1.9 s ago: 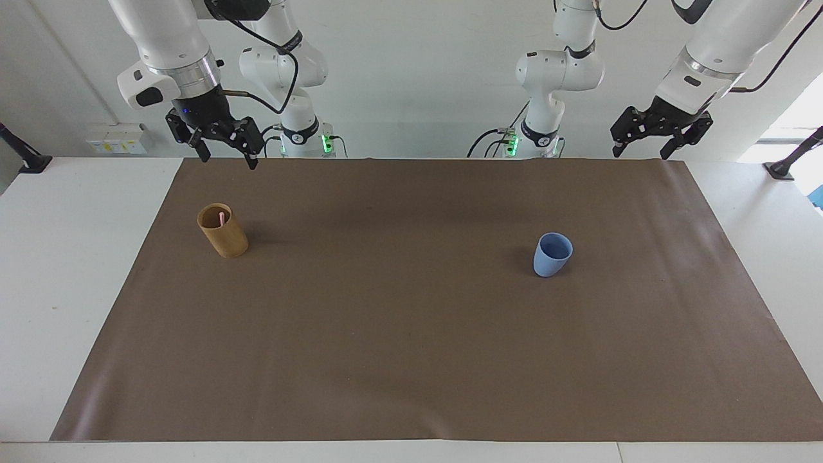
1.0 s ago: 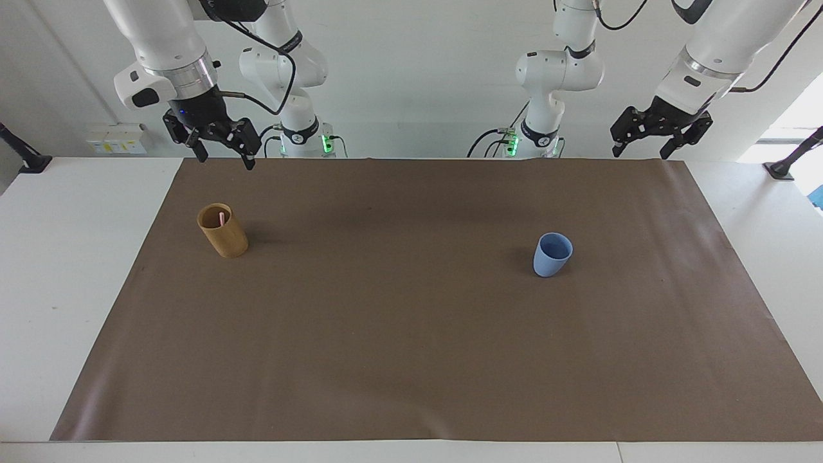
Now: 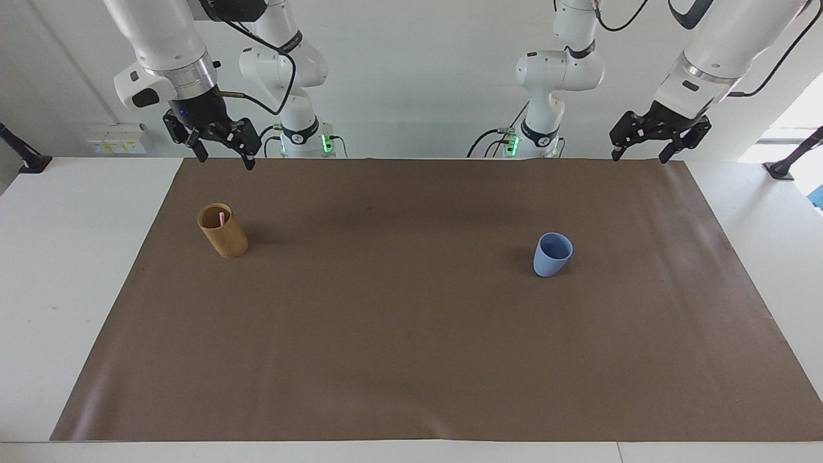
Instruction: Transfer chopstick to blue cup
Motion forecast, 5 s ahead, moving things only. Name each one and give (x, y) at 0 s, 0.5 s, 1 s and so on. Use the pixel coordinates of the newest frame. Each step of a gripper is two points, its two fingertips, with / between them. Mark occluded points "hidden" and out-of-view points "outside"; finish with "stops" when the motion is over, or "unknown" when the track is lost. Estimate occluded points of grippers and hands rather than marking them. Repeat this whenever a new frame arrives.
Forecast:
blue cup: (553, 255) (553, 255) (553, 255) (553, 255) (553, 255) (555, 255) (548, 251) (489, 235) (432, 238) (410, 239) (404, 247)
robot's left gripper: (618, 157)/(662, 158) (602, 201)/(643, 202) (582, 238)/(619, 235) (556, 254)/(590, 250) (555, 253)/(585, 249) (567, 256)/(568, 255) (582, 247)/(584, 247) (513, 229)/(515, 229) (439, 239)/(441, 239) (423, 238)/(424, 238) (415, 244)/(417, 244)

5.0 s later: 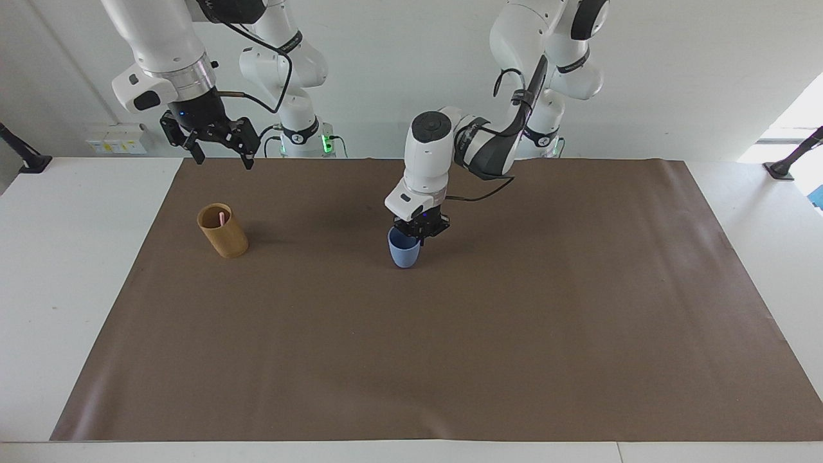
pink chopstick: (225, 232) (225, 232) (225, 232) (225, 232) (225, 232) (228, 232) (238, 210) (255, 195) (295, 206) (349, 212) (403, 229)
robot's left gripper: (416, 244)/(417, 244) (407, 246)/(432, 244) (483, 236)/(522, 232) (559, 225)/(600, 223) (612, 196)/(654, 197) (624, 170)/(668, 170) (627, 160)/(672, 161) stops
robot's right gripper: (203, 160)/(249, 165) (203, 161)/(248, 166) (196, 165)/(242, 171) (195, 202)/(240, 204) (210, 220)/(236, 220) (221, 218)/(225, 218) (207, 189)/(212, 189) (259, 180)/(263, 180) (356, 180)/(361, 180) (390, 192)/(394, 192) (396, 208)/(406, 206)

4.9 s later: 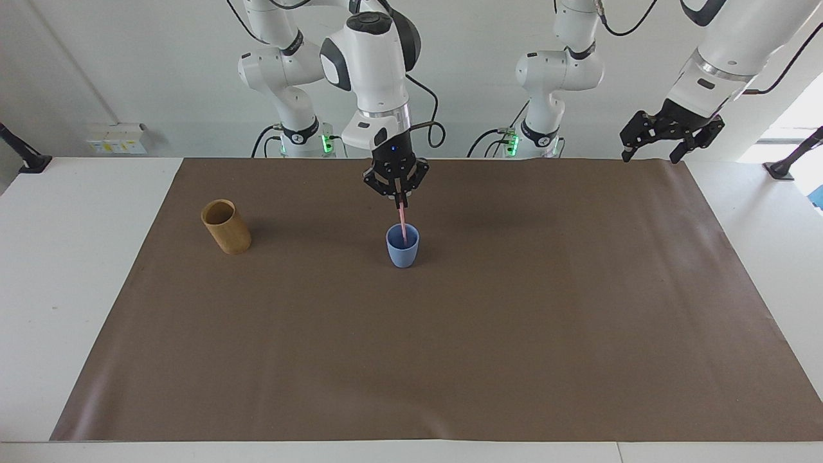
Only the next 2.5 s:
pink chopstick: (404, 225) (397, 247) stops
robot's right gripper: (398, 207)/(404, 205) (378, 207)/(415, 200) (298, 186)/(344, 187) (258, 164)/(303, 170) (220, 152)/(266, 157) (212, 152)/(258, 158)

